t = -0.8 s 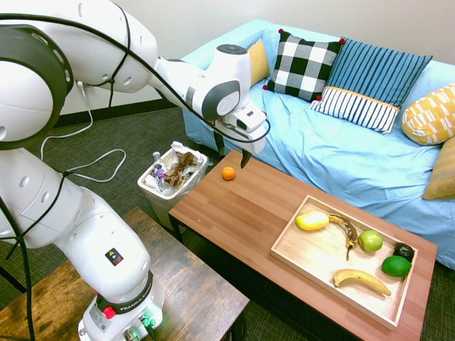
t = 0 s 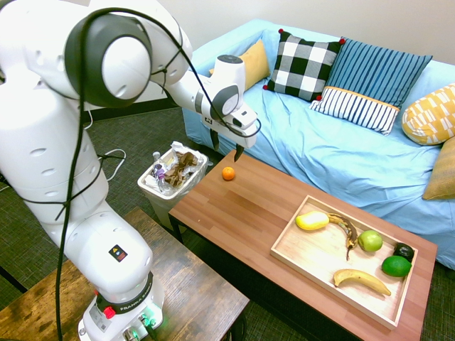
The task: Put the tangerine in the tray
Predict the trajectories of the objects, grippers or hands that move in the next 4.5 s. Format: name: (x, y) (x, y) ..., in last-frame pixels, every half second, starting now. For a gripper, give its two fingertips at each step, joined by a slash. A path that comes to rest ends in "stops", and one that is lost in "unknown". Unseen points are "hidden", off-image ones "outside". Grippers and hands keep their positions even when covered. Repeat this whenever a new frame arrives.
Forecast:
orange tangerine: (228, 173) (228, 173) (228, 173) (228, 173) (229, 171) (253, 170) (284, 189) (307, 226) (317, 244) (317, 247)
gripper: (236, 159)/(219, 148) (236, 170)/(221, 160) (236, 174)/(223, 165) (237, 177)/(224, 168) (234, 175)/(224, 169) (246, 163)/(241, 158) (294, 193)/(289, 185) (320, 239)/(317, 230) (318, 252)/(315, 243) (318, 253)/(315, 244)

